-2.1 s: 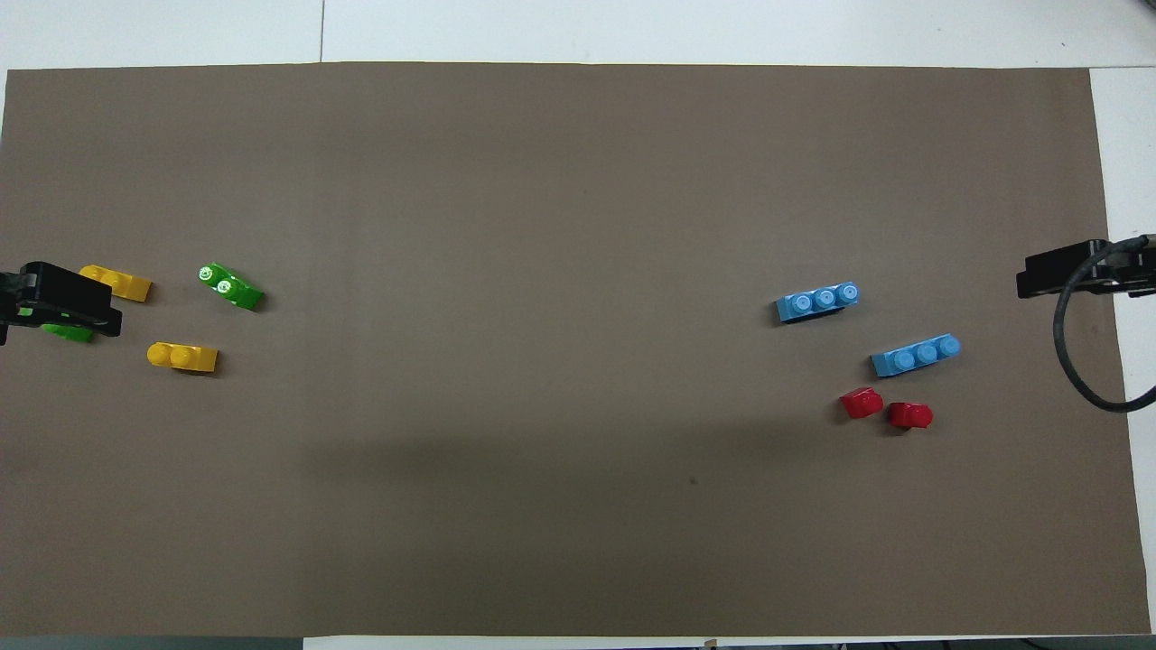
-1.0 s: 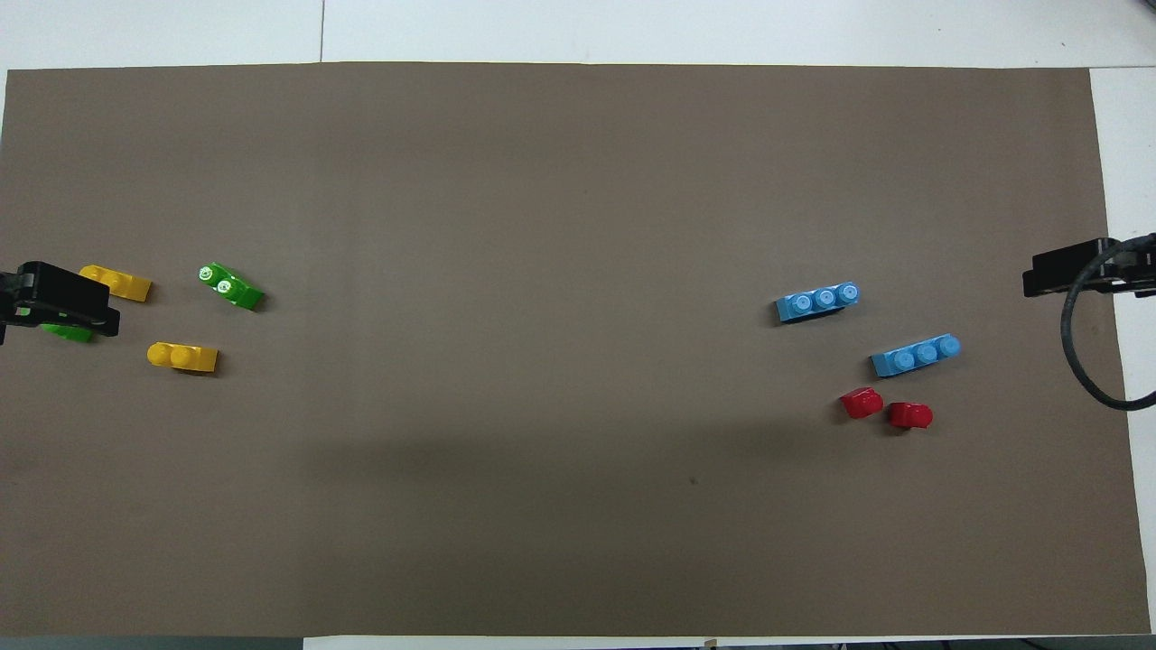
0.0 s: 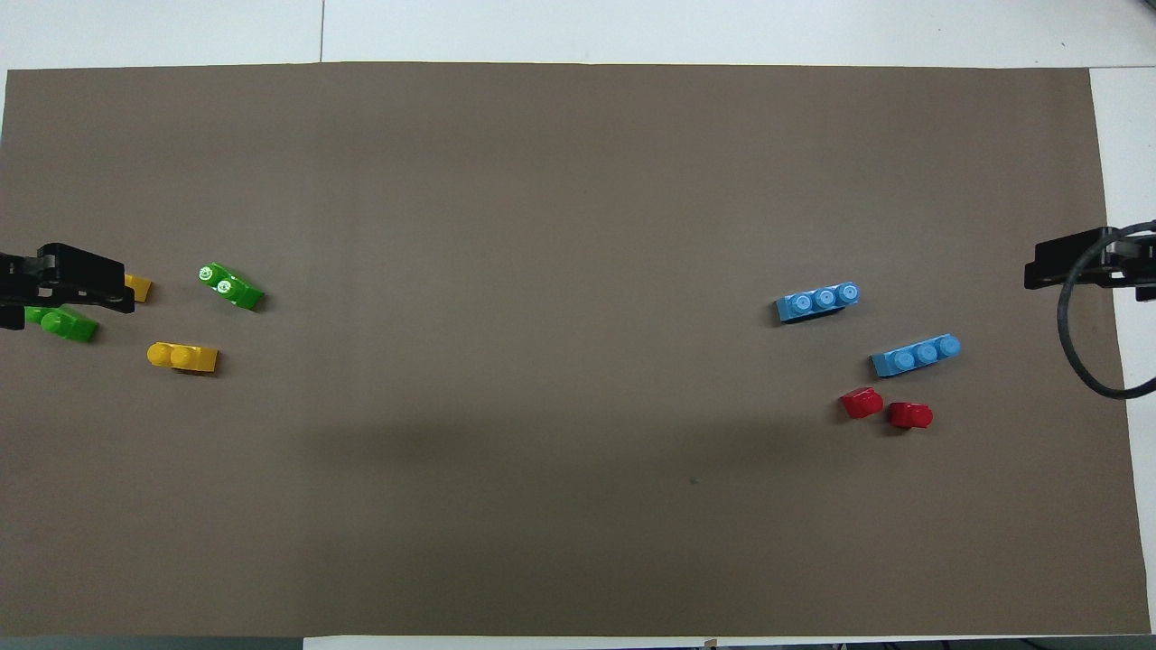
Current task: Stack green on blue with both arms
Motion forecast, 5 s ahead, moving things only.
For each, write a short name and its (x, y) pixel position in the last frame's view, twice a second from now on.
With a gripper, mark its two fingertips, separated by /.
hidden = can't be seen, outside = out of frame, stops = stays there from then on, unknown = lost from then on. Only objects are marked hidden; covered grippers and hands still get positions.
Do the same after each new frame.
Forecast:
robot's left gripper: (122, 299)/(18, 316) (169, 308)/(77, 334) (183, 323)/(98, 360) (199, 308)/(130, 359) (230, 264)/(181, 320) (223, 251)/(180, 306) (215, 238)/(176, 293) (226, 240)/(188, 293) (235, 247)/(197, 299) (238, 252)/(198, 302) (230, 246)/(189, 296)
robot's right gripper: (1138, 287)/(1032, 275) (1060, 287)/(972, 237) (952, 290)/(903, 220) (935, 296)/(903, 225) (909, 301)/(890, 230) (881, 318)/(863, 250) (871, 329)/(851, 265) (860, 333)/(840, 272) (854, 330)/(836, 270) (847, 323)/(833, 268) (835, 307)/(828, 283)

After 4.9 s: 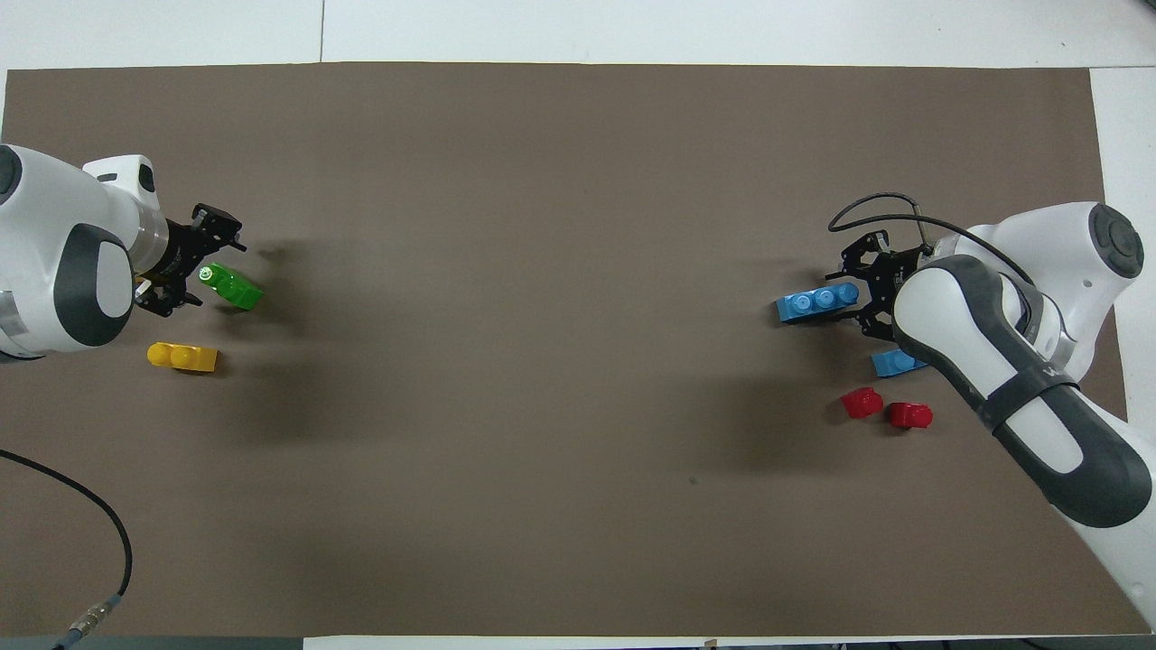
green brick: (229, 285) (229, 285) (229, 285) (228, 289) (228, 279) (326, 286) (442, 320) (533, 364) (549, 368) (561, 367) (567, 359)
long blue brick: (816, 302) (798, 278) (726, 241) (595, 304) (575, 338) (567, 342) (572, 349) (576, 357) stops
robot's left gripper: (234, 245)/(194, 295) (230, 248)/(189, 297) (233, 254)/(196, 299) (226, 269)/(212, 287) (226, 263)/(211, 282) (317, 270)/(310, 295) (434, 305)/(434, 331) (514, 350)/(517, 375) (531, 354)/(536, 379) (541, 356)/(546, 380) (547, 347)/(552, 371)
robot's right gripper: (840, 316)/(829, 277) (838, 279)/(831, 256) (743, 251)/(736, 225) (606, 317)/(605, 292) (599, 352)/(598, 328) (586, 357)/(585, 332) (594, 361)/(594, 337) (599, 367)/(598, 343) stops

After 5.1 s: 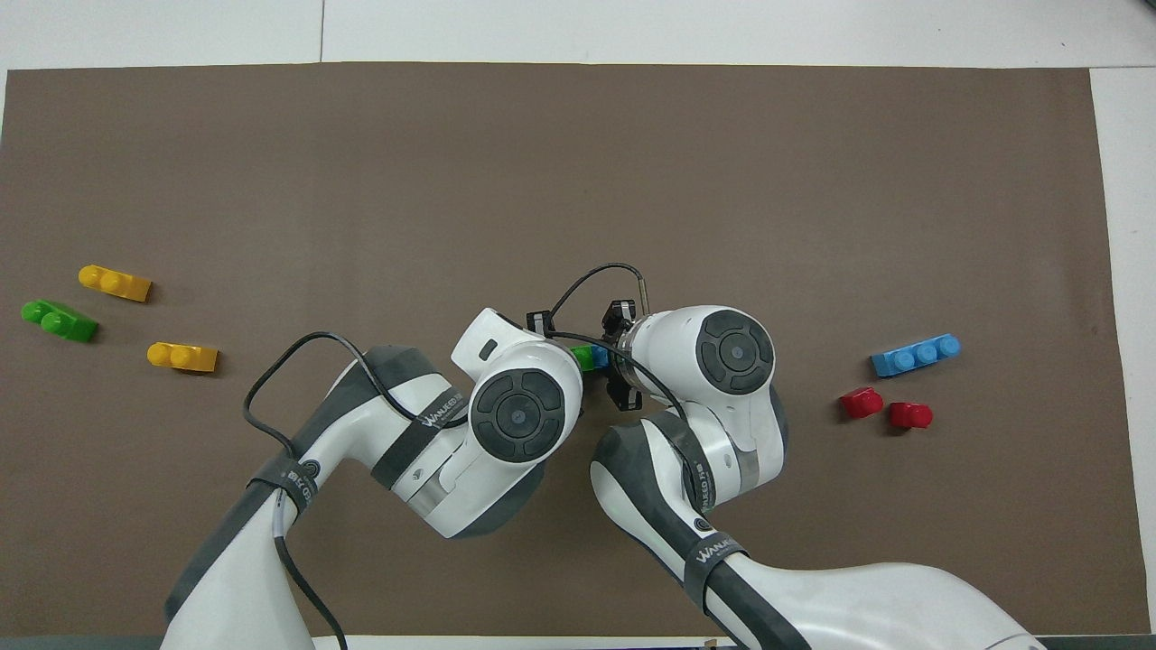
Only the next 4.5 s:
robot's left gripper: (548, 346)/(552, 370) (548, 341)/(550, 370) (523, 308)/(526, 373) (456, 291)/(449, 358) (387, 282)/(359, 344) (304, 271)/(253, 321) (237, 272)/(159, 296) (176, 276)/(89, 291) (151, 283)/(57, 300) (140, 293)/(43, 307)
robot's right gripper: (603, 367)/(601, 344) (603, 365)/(601, 342) (605, 364)/(603, 341) (616, 371)/(613, 319) (694, 345)/(682, 293) (811, 311)/(768, 255) (941, 270)/(862, 244) (1040, 268)/(945, 265) (1079, 274)/(980, 268) (1079, 274)/(981, 269)

